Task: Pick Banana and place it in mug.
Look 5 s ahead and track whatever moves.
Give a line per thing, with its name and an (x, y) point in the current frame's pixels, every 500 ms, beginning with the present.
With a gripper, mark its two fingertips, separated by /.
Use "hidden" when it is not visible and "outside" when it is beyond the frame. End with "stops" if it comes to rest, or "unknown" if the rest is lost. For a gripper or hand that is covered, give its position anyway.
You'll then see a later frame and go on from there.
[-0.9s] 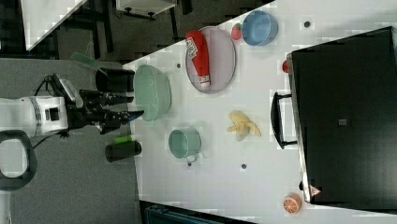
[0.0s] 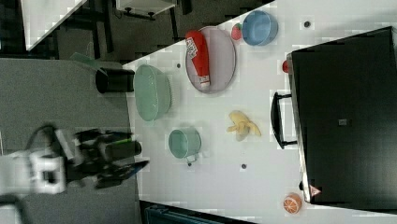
peeled yellow toy banana: (243, 126) (243, 126) (243, 125) (241, 122) (240, 118) (234, 116) (214, 120) (191, 129) (167, 138) (146, 147) (155, 145)
black robot gripper: (150, 162)/(133, 134) (187, 150)/(170, 130) (222, 139)/(205, 126) (230, 135)/(215, 124) (238, 130)/(225, 122) (240, 127)/(229, 121) (220, 133)/(208, 127) (197, 142)/(186, 134) (173, 152)/(163, 141) (151, 162)/(142, 148) (160, 158)/(151, 144)

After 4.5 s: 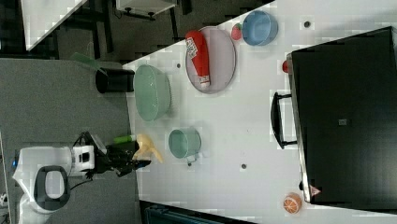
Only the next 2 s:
peeled yellow toy banana: (145, 147) (155, 145) (165, 142) (175, 139) (180, 143)
black robot gripper: (151, 162)/(141, 148) (160, 158)/(150, 144) (169, 155)/(159, 141) (178, 151)/(168, 137) (169, 152)/(159, 136)

